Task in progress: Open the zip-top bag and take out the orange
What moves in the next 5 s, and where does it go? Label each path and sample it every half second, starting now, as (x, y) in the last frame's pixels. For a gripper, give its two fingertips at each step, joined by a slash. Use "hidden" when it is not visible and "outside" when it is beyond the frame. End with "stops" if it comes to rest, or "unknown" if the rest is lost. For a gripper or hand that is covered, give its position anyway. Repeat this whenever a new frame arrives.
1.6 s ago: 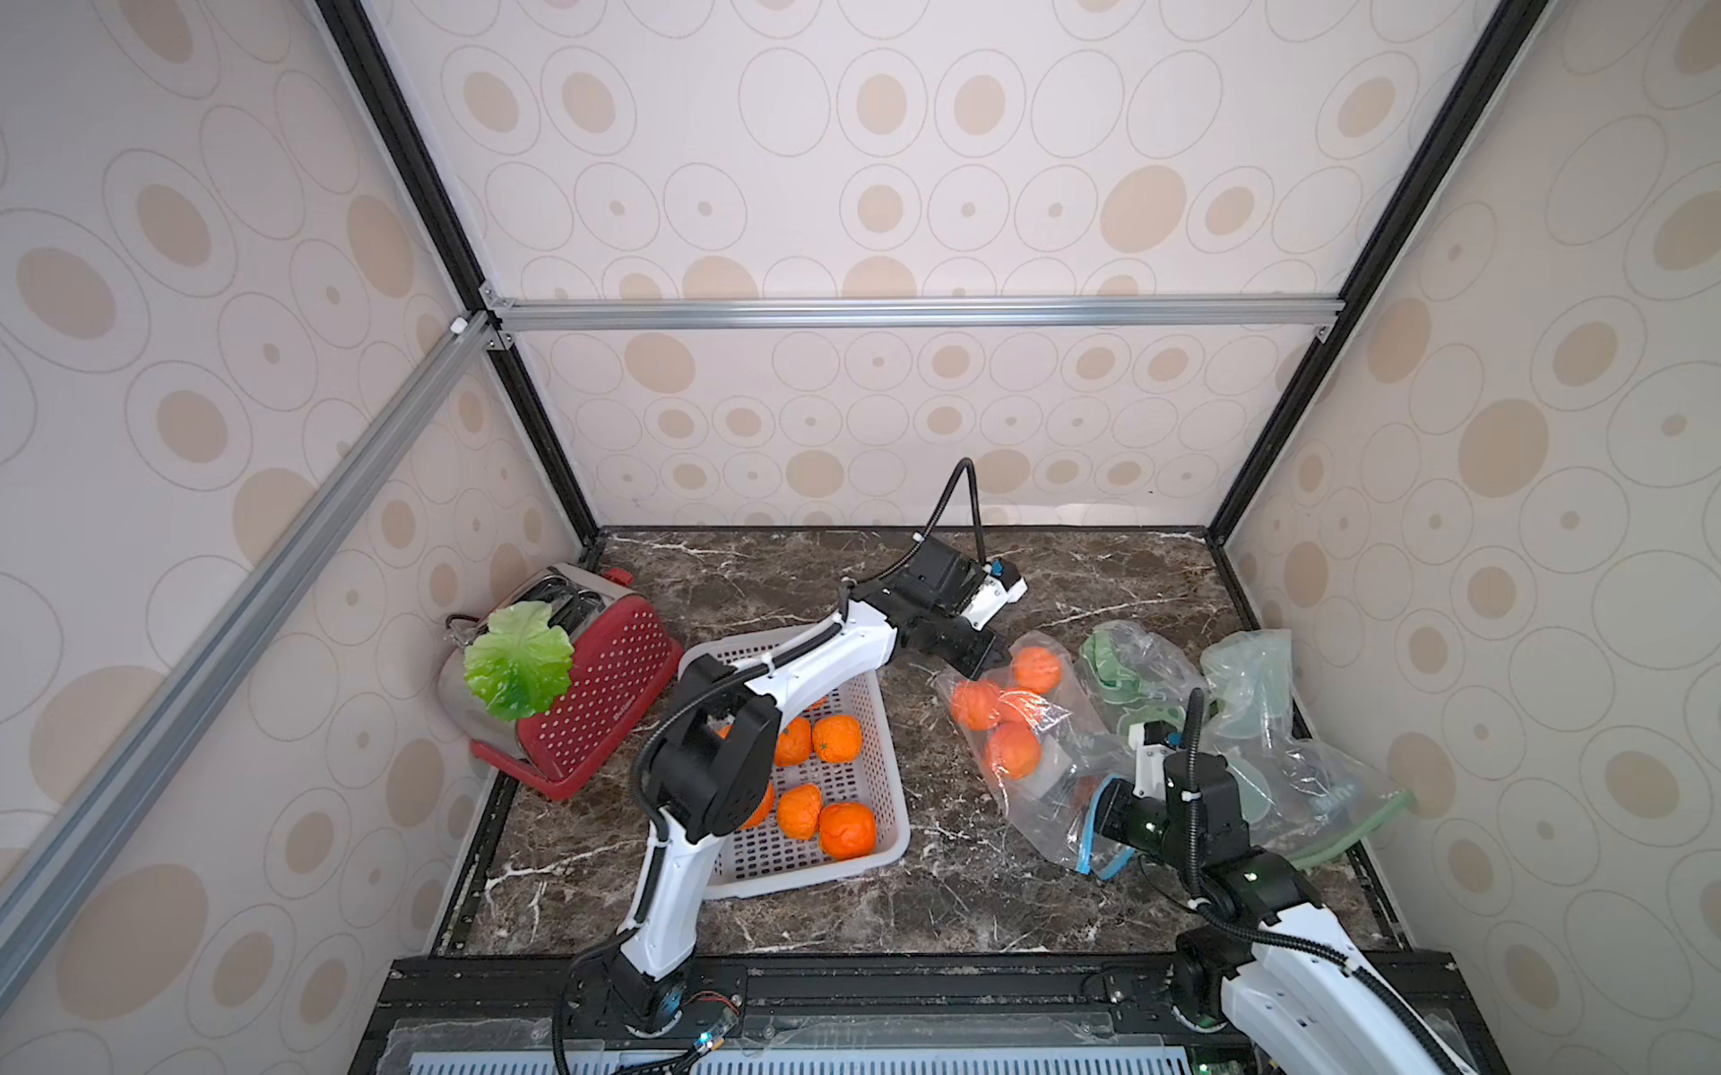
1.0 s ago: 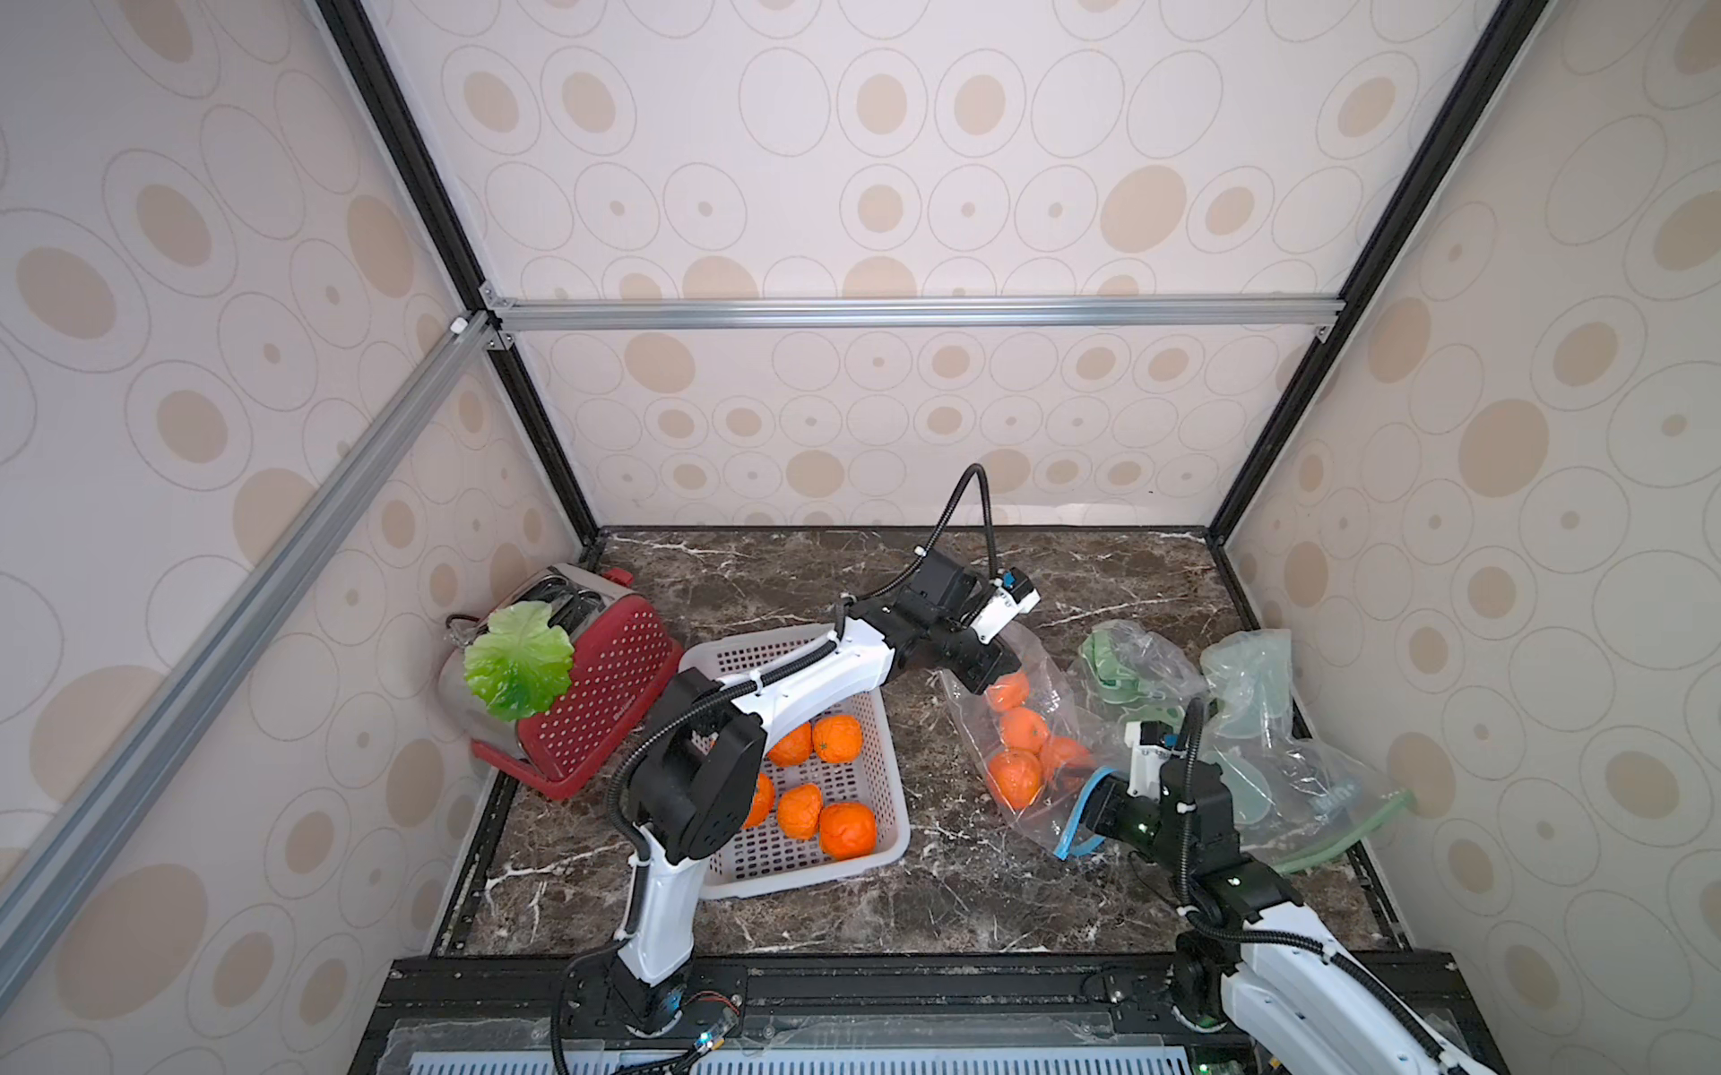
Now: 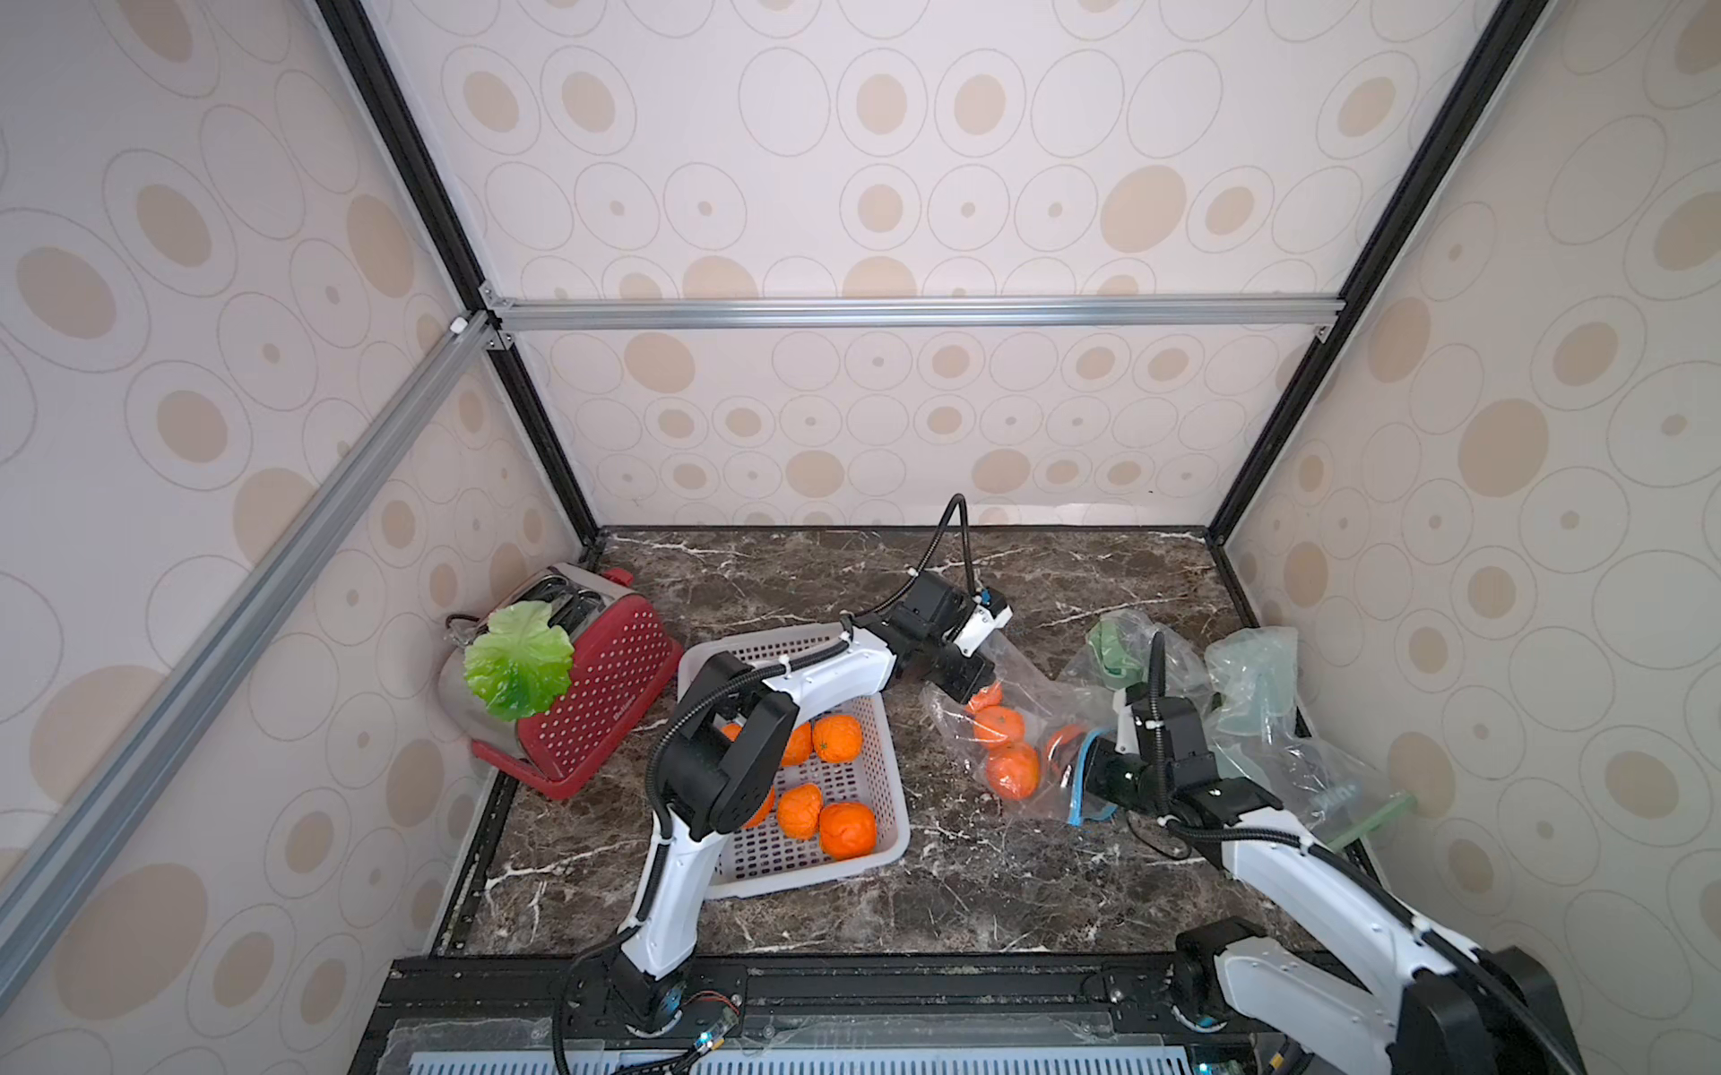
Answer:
clear zip-top bag with blue seal: (1027, 734) (1027, 725) (1027, 718) (1027, 715) (1029, 716) (1030, 718) (1000, 709) stops
orange: (1065, 747) (1068, 752) (986, 762) (846, 765) (808, 771) (804, 790) stops
orange: (1014, 771) (1005, 760) (999, 751) hidden (995, 744) (995, 744) (987, 747) (984, 726) stops
orange: (998, 728) (993, 718) hidden hidden (990, 704) (990, 704) (990, 707) (1016, 688) stops
orange: (981, 693) (975, 687) (969, 681) hidden (968, 677) (968, 677) (968, 680) (1008, 650) (995, 671) stops
robot's left gripper: (990, 678)/(991, 678) (976, 662)/(977, 663) (979, 662)/(980, 663) (978, 664)/(978, 664) (974, 661)/(975, 661) (968, 661)/(970, 661) (973, 663)/(974, 664) (1009, 623)/(1010, 625) (1007, 658)/(1008, 659) (980, 648)/(981, 649) (969, 658)/(970, 658)
robot's right gripper: (1062, 749)/(1097, 763) (1095, 760)/(1132, 769) (966, 787)/(988, 775) (855, 764)/(891, 741) (995, 737)/(1036, 721) (1115, 779)/(1142, 784) (1039, 744)/(1071, 743) (1011, 777)/(1057, 766) (1002, 759)/(1049, 750) (1032, 757)/(1064, 749) (1050, 774)/(1069, 772)

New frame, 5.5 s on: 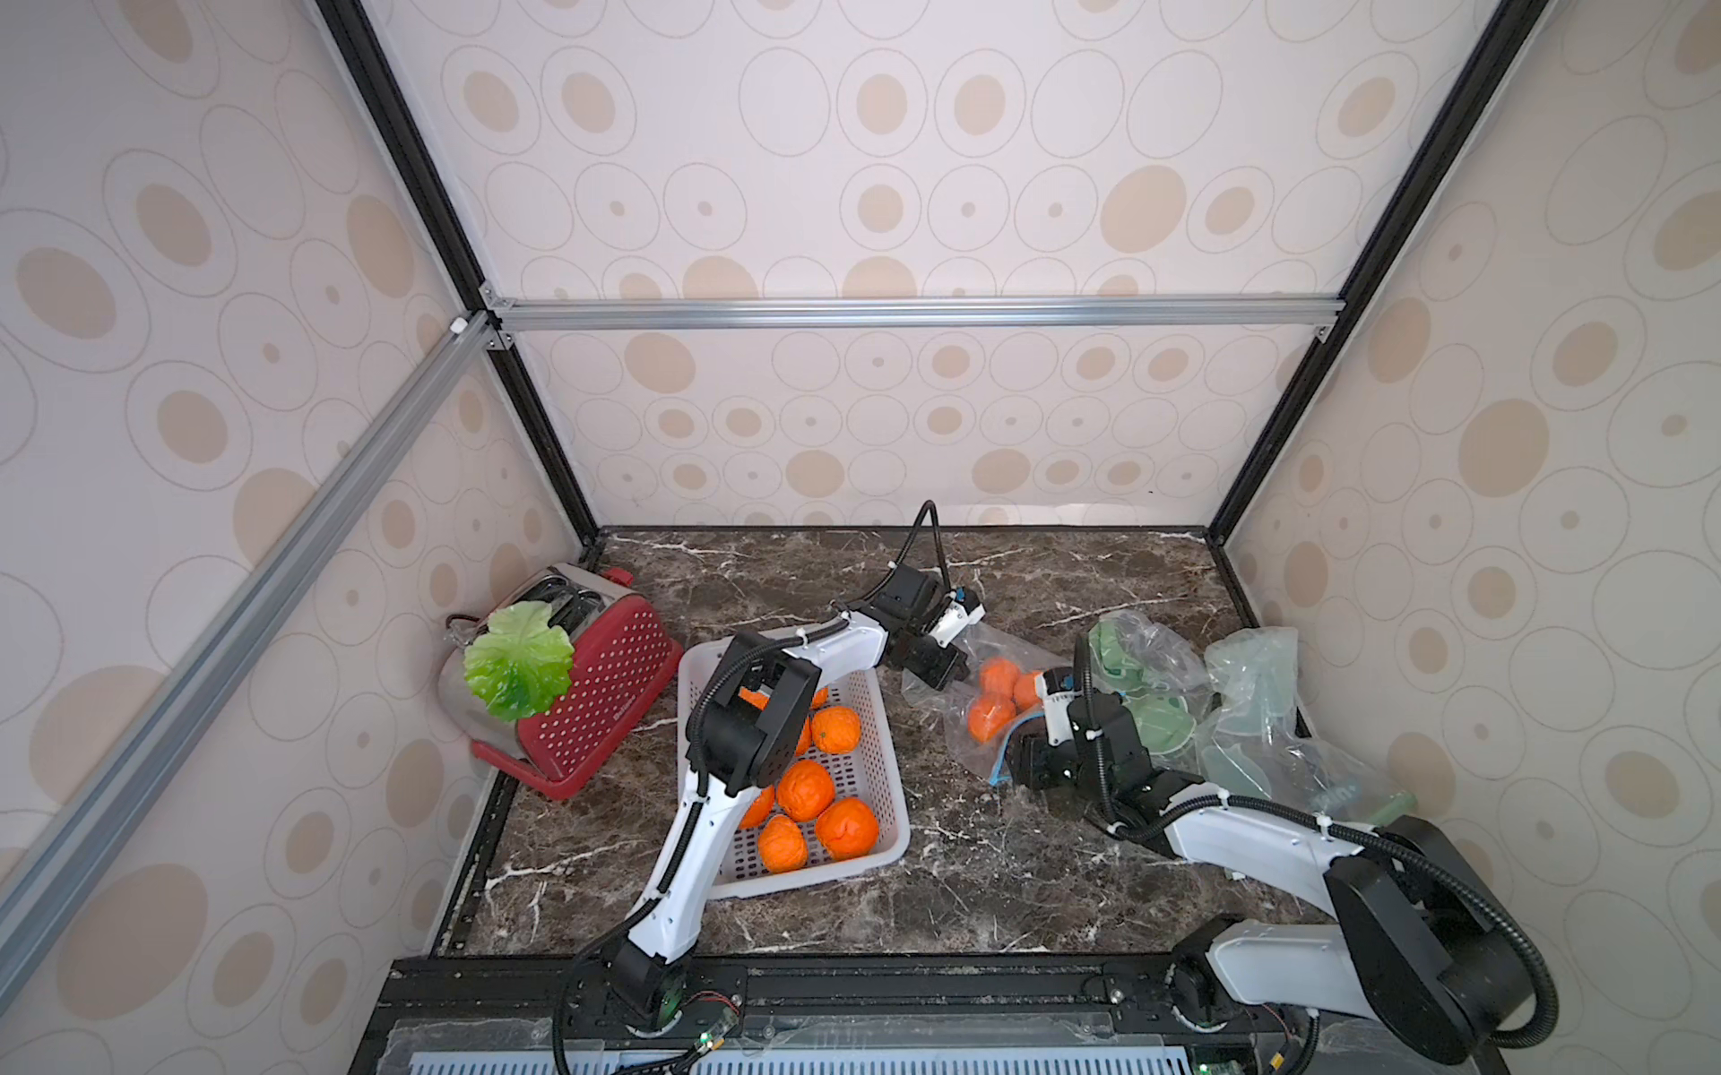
clear zip-top bag with blue seal: (995, 704) (985, 704) (990, 709) (1025, 726) (1039, 734) (1052, 733) (1059, 727) (1045, 725) (1030, 723) stops
orange: (990, 720) (982, 723) (994, 735) (1055, 764) (1076, 781) (1104, 779) (1129, 770) (1107, 780) (1085, 791) (1112, 786) (1054, 772)
orange: (1030, 691) (1022, 691) (1022, 698) (1046, 726) (1054, 749) (1063, 754) (1070, 743) (1057, 739) (1043, 735) stops
orange: (1000, 680) (996, 685) (999, 692) (1023, 717) (1031, 732) (1031, 736) (1024, 733) (1011, 726) (998, 719) stops
robot's left gripper: (967, 675)/(968, 675) (973, 680)/(974, 681) (978, 684)/(978, 685) (984, 693)/(985, 694) (995, 704)/(996, 704) (997, 702)/(998, 703) (1002, 693)/(1003, 694) (980, 682)/(981, 682) stops
robot's right gripper: (1003, 737)/(1037, 732) (962, 720)/(1007, 711) (963, 722)/(999, 715) (1024, 762)/(1066, 755) (1064, 771)/(1113, 768) (1073, 757)/(1124, 757) (1097, 774)/(1148, 779) (1049, 796)/(1104, 806) (1050, 795)/(1098, 800) (1079, 770)/(1131, 775) (1060, 777)/(1108, 781)

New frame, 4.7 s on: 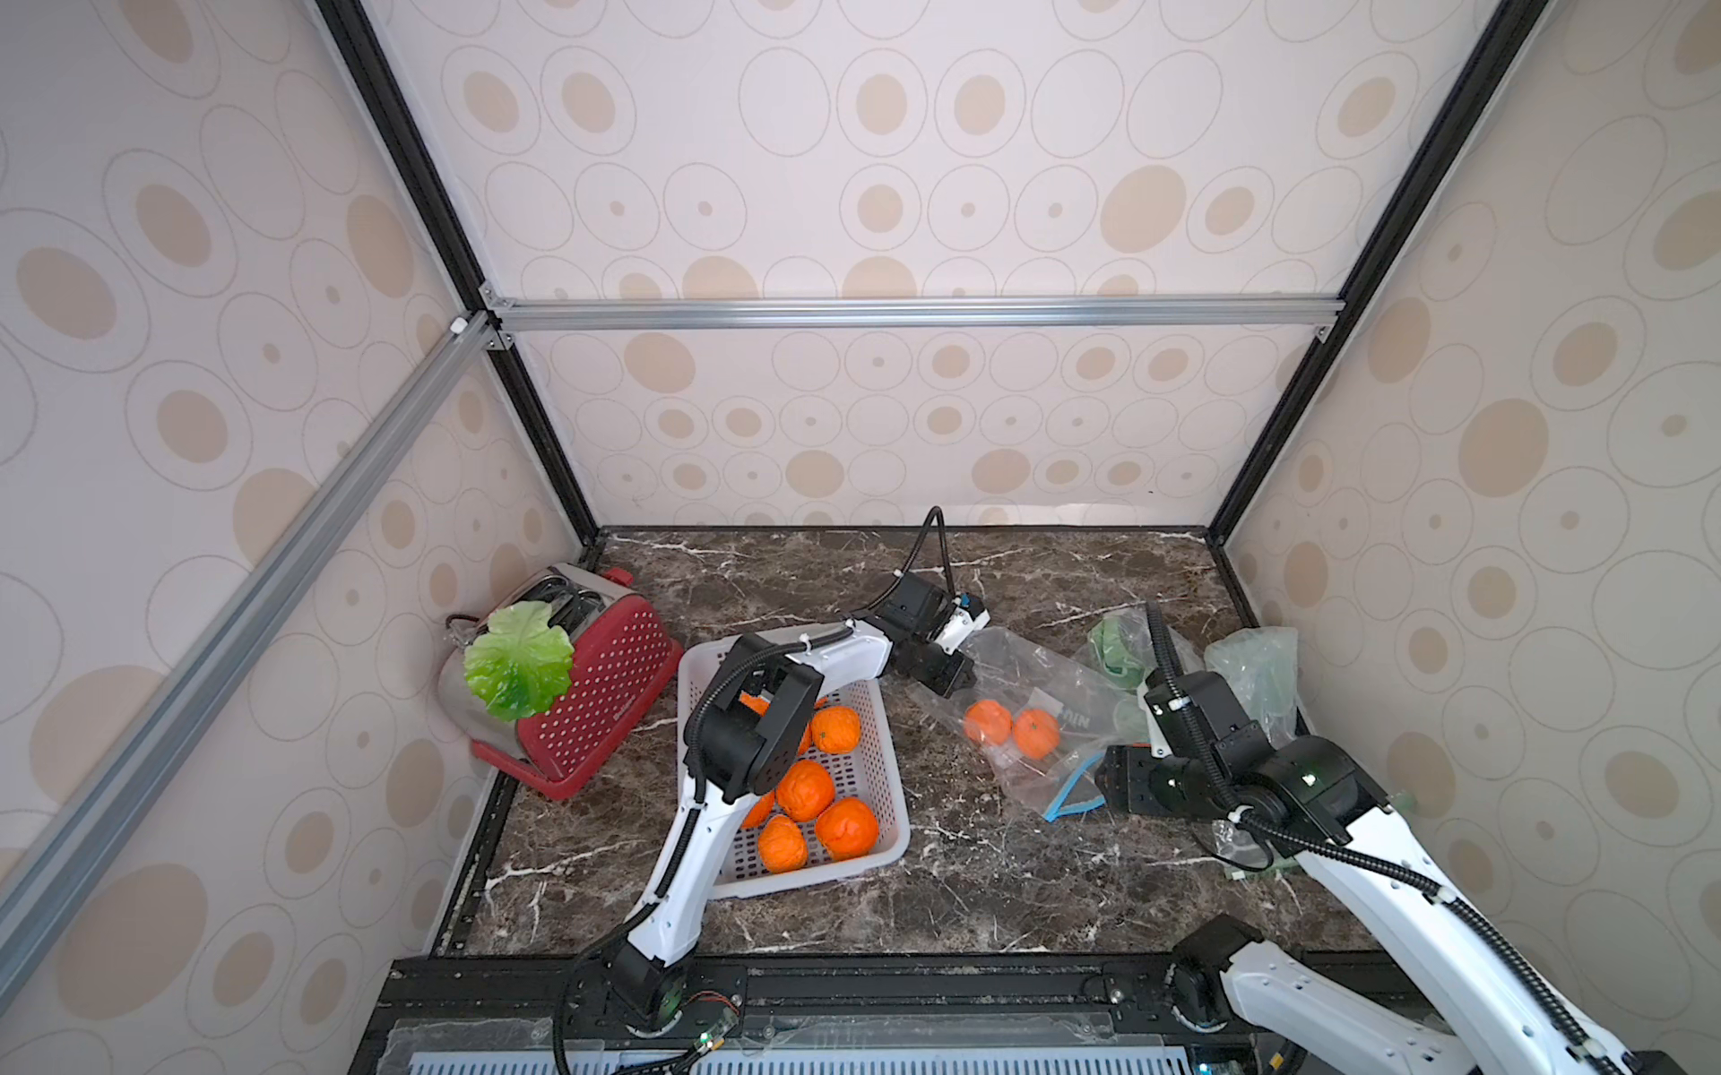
clear zip-top bag with blue seal: (1030, 715) (1030, 715) (1033, 712) (1033, 712) (1026, 710) (1005, 701) (983, 691) (973, 685) (1008, 696) stops
orange: (1129, 782) (1003, 766) (844, 766) stops
orange: (1035, 731) (1033, 728) (1033, 726) (1029, 724) (1026, 722) (1025, 722) (1021, 724) (1014, 720) (1065, 736) (1008, 758) (937, 775)
orange: (987, 720) (987, 720) (987, 718) (983, 714) (981, 711) (979, 708) stops
robot's right gripper: (1099, 773)/(1153, 777) (975, 774)/(1012, 764) (825, 775)/(870, 742) (991, 731)/(1031, 718) (1113, 791)/(1133, 794) (1043, 740)/(1074, 742) (990, 705)/(1040, 704) (988, 712)/(1024, 710) (1042, 737)/(1082, 735) (984, 763)/(1011, 747) (826, 801)/(860, 762)

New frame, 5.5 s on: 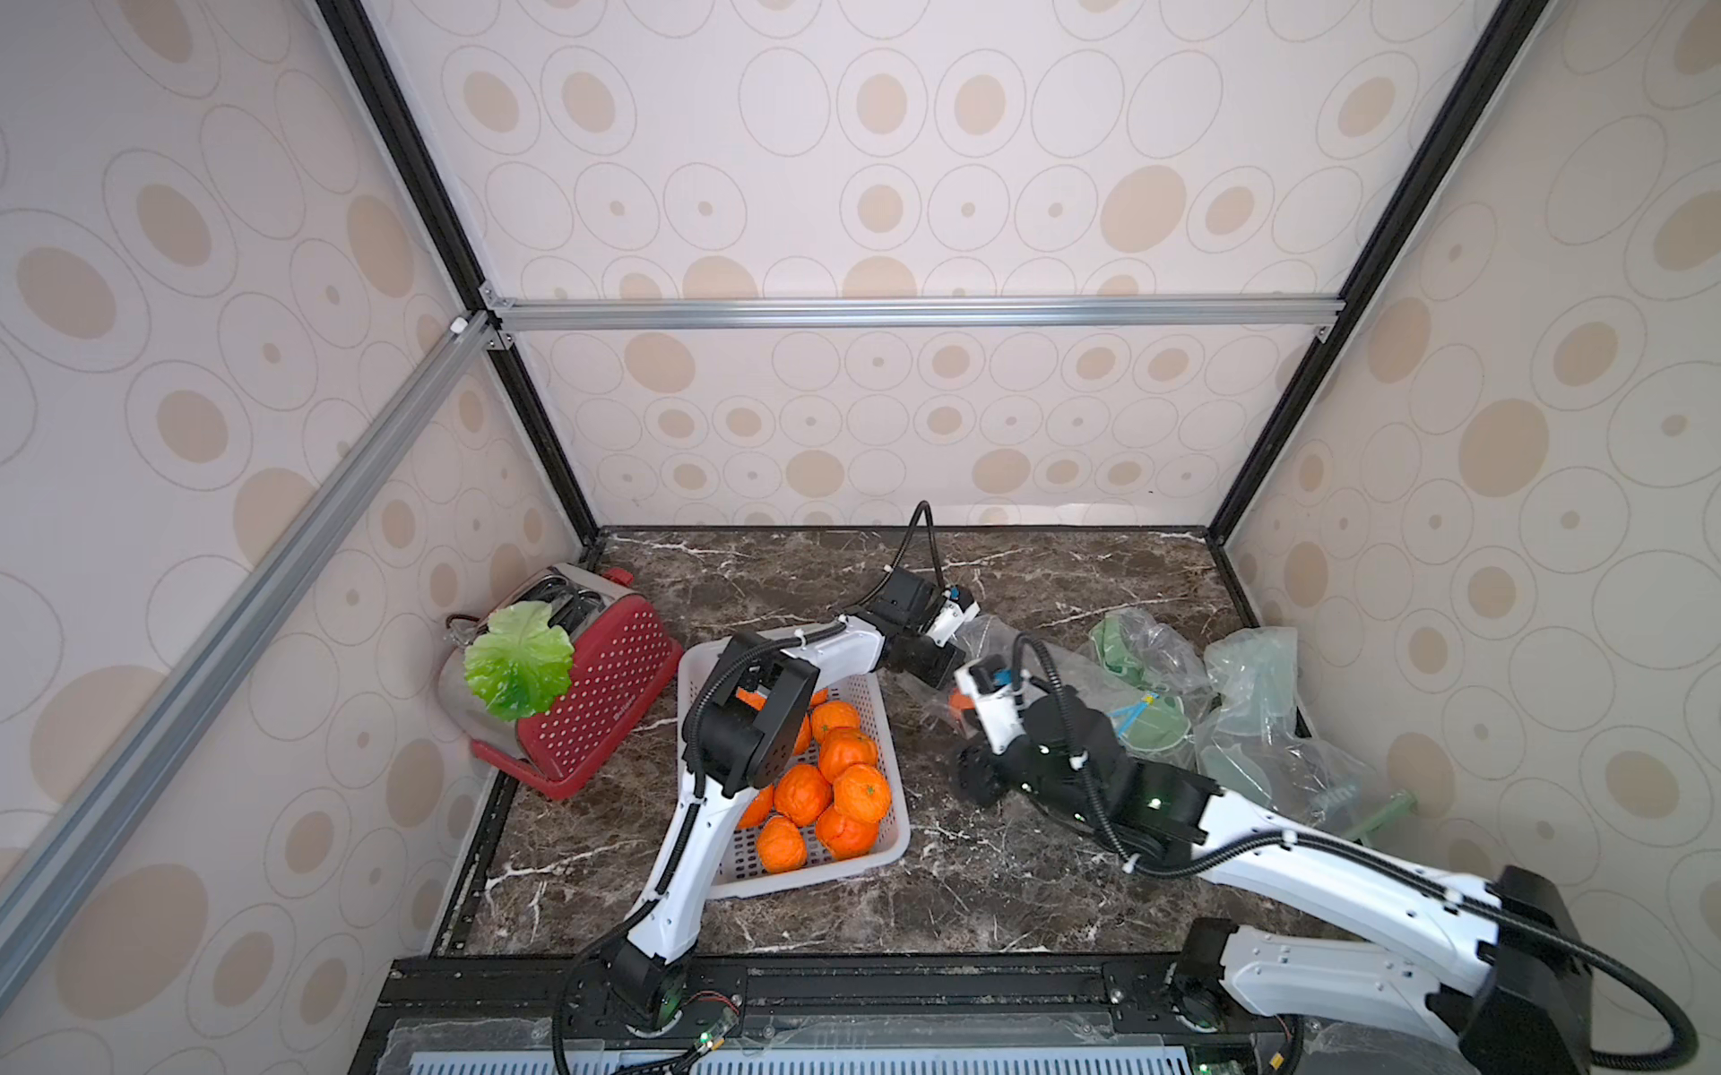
clear zip-top bag with blue seal: (1011, 693) (1008, 693) (994, 693) (985, 694) (979, 696) (978, 696) (973, 696) (1008, 704) (1035, 726) stops
orange: (971, 699) (971, 699) (971, 699) (968, 699) (965, 700) (967, 705) (973, 707) (1006, 715) (1057, 747) stops
robot's left gripper: (963, 671)/(964, 672) (963, 671)/(964, 672) (963, 672)/(964, 672) (965, 674)/(967, 675) (974, 680)/(975, 681) (978, 682)/(978, 682) (981, 685)/(981, 686) (985, 691)/(987, 691) (1004, 708)/(1005, 708) (987, 690)/(987, 691) (983, 685)/(984, 685)
robot's right gripper: (916, 742)/(956, 713) (1084, 749)/(1108, 750) (1037, 722)/(1057, 723) (988, 725)/(1021, 721) (962, 716)/(999, 709) (951, 706)/(990, 698) (944, 704)/(979, 694) (978, 712)/(1012, 704) (1031, 732)/(1070, 725) (1039, 738)/(1091, 733) (1029, 755)/(1075, 751)

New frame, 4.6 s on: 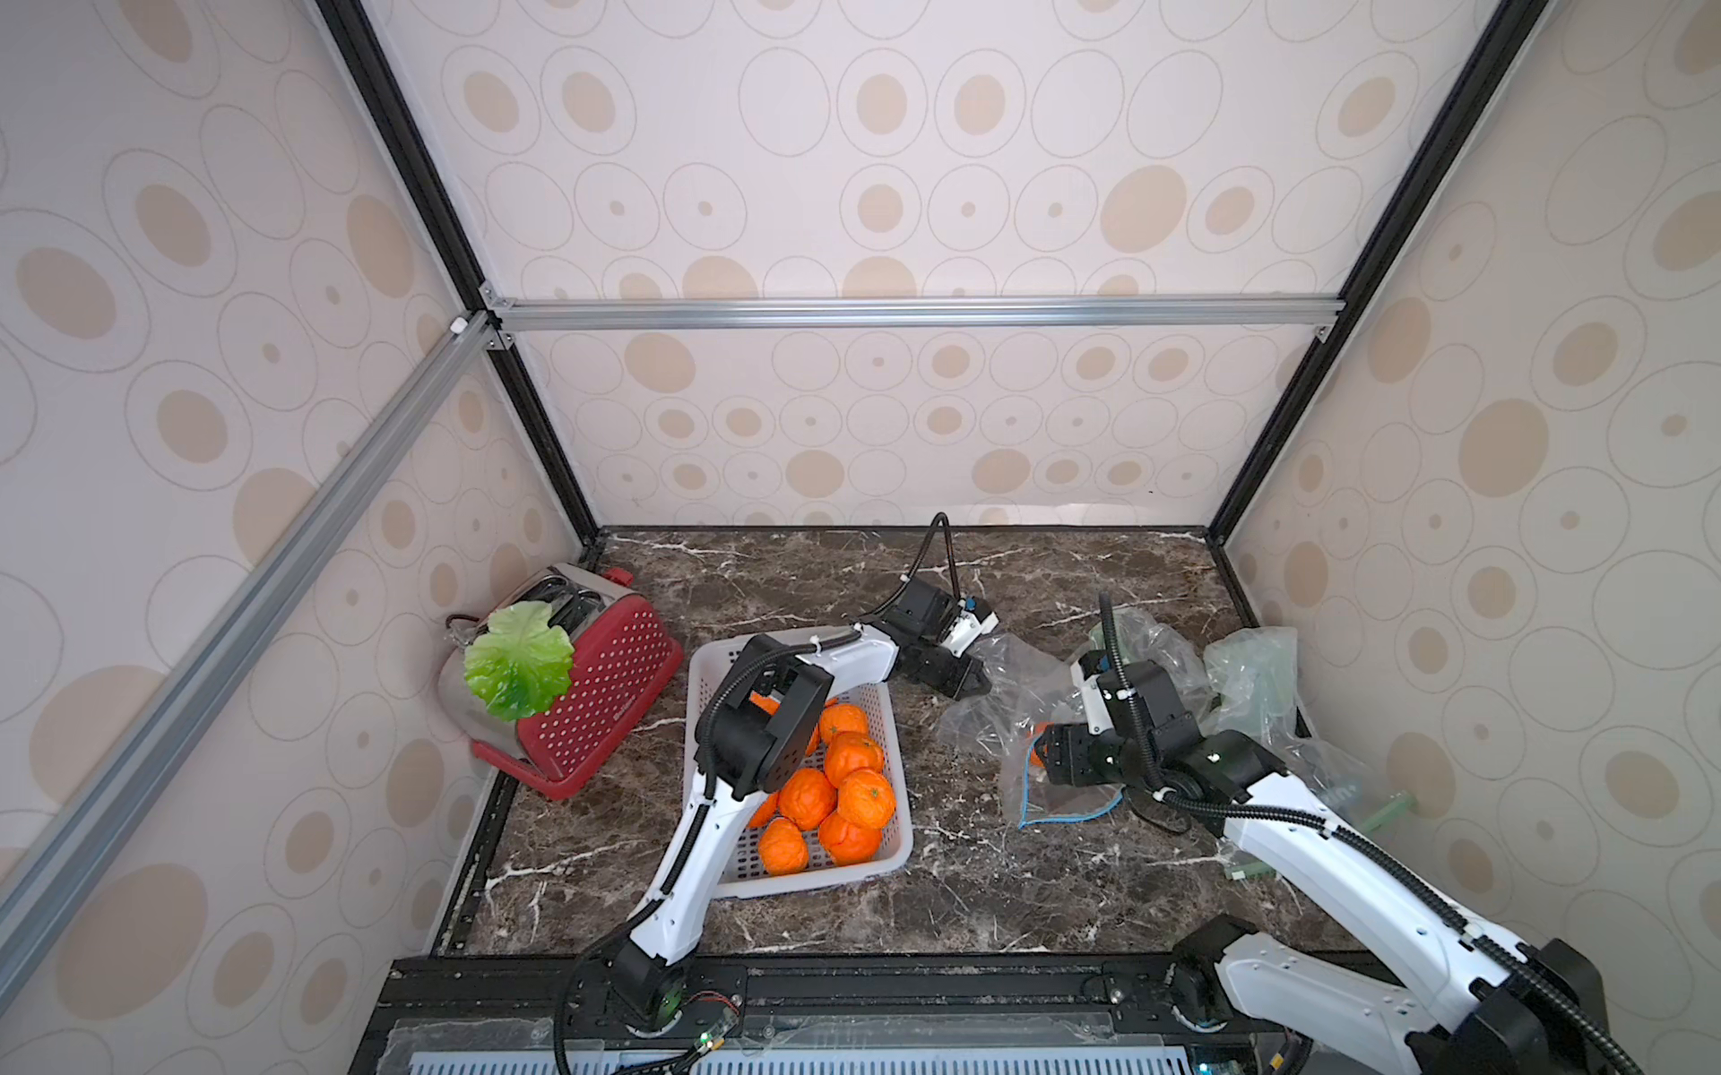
clear zip-top bag with blue seal: (1033, 731) (1028, 723) (1023, 715) (1017, 707) (1008, 696) (965, 635) (921, 597) (921, 610) stops
orange: (1051, 755) (1051, 743) (1051, 732) (1050, 722) (1047, 721) (962, 699) (869, 682) (842, 676) (841, 684) (839, 685) (826, 680)
robot's left gripper: (984, 687)/(985, 687) (983, 684)/(984, 685) (983, 684)/(984, 684) (982, 681)/(983, 681) (958, 656)/(989, 670) (929, 549)/(986, 578) (839, 529)/(910, 552) (720, 606)/(798, 613) (628, 704)/(708, 691) (615, 696)/(688, 685) (645, 660)/(715, 661)
robot's right gripper: (1039, 741)/(1090, 737) (1026, 755)/(1072, 751) (1012, 737)/(1054, 732) (1042, 713)/(1082, 709) (1042, 729)/(1074, 716) (954, 706)/(977, 692) (825, 668)/(850, 656) (816, 662)/(860, 641) (1000, 636)/(1062, 627) (1113, 674)/(1182, 681) (1115, 678)/(1181, 683)

